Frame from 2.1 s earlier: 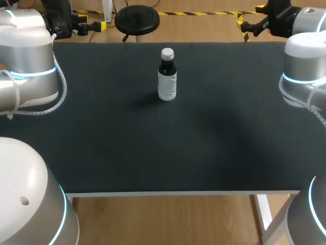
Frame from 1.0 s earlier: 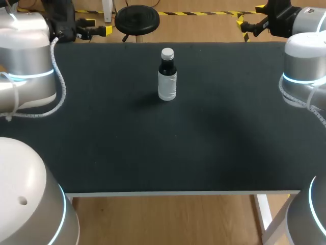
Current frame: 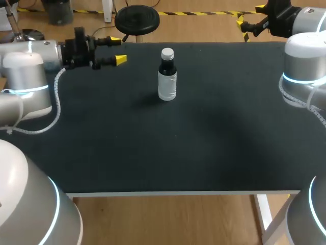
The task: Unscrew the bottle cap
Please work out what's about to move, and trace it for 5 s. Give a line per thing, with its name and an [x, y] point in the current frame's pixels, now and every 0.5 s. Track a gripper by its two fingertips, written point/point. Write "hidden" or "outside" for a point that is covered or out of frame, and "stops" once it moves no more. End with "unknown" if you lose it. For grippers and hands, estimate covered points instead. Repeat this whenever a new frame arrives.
robot's left gripper: [122, 41]/[126, 55] [131, 46]/[133, 60] [132, 45]/[134, 60] [141, 48]/[140, 64] [153, 50]/[152, 65] [162, 51]/[160, 67] [170, 52]/[166, 67] [175, 53]/[171, 67] [175, 53]/[171, 65] [174, 54]/[172, 61] [173, 54]/[170, 61]

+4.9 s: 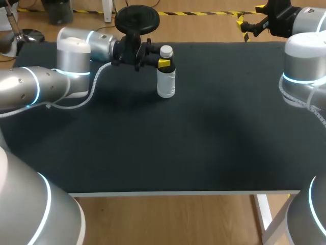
robot's right gripper: [237, 23]/[253, 10] [237, 23]/[253, 10] [237, 23]/[253, 10] [226, 24]/[240, 13] [209, 35]/[221, 21] [193, 50]/[201, 35] [180, 61]/[186, 47] [176, 64]/[181, 49] [176, 64]/[182, 49] [176, 63]/[182, 48] [169, 60]/[178, 46]

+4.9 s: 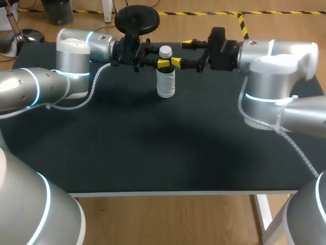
robot's right gripper: [171, 60]/[179, 46] [157, 61]/[168, 47] [151, 61]/[164, 47] [150, 59]/[167, 47] [150, 57]/[168, 47] [154, 56]/[173, 47] [156, 53]/[169, 46] [156, 54]/[171, 47] [154, 53]/[173, 44] [156, 52]/[170, 45] [158, 51]/[166, 47]

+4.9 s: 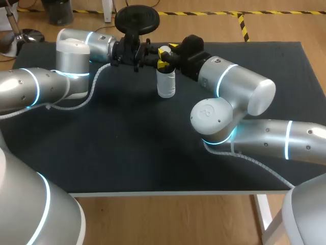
robot's right gripper: [159, 50]/[167, 47] [158, 51]/[166, 47] [158, 53]/[164, 48] [161, 55]/[162, 49] [160, 56]/[158, 50] [161, 57]/[157, 52] [162, 57]/[157, 52] [163, 55]/[158, 50] [166, 55]/[160, 47] [172, 53]/[164, 38] [170, 51]/[164, 36]

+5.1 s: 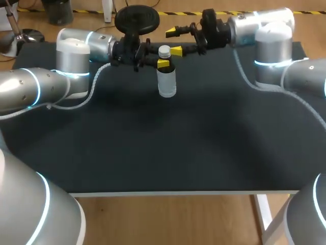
robot's right gripper: [168, 51]/[164, 36] [162, 50]/[166, 36] [156, 50]/[167, 36] [152, 52]/[168, 39] [152, 53]/[171, 42] [152, 53]/[169, 44] [157, 51]/[166, 47] [156, 51]/[164, 47] [157, 53]/[163, 48] [159, 55]/[162, 49] [160, 57]/[159, 51]

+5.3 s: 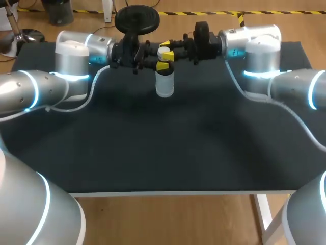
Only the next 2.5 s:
white bottle cap: [164, 52] [172, 40] [197, 48] [195, 70] [193, 92] [191, 110]
robot's right gripper: [160, 56]/[158, 49] [169, 44]/[165, 38] [194, 51]/[191, 46] [204, 74]/[203, 69] [206, 90]/[208, 87] [203, 92]/[211, 85]

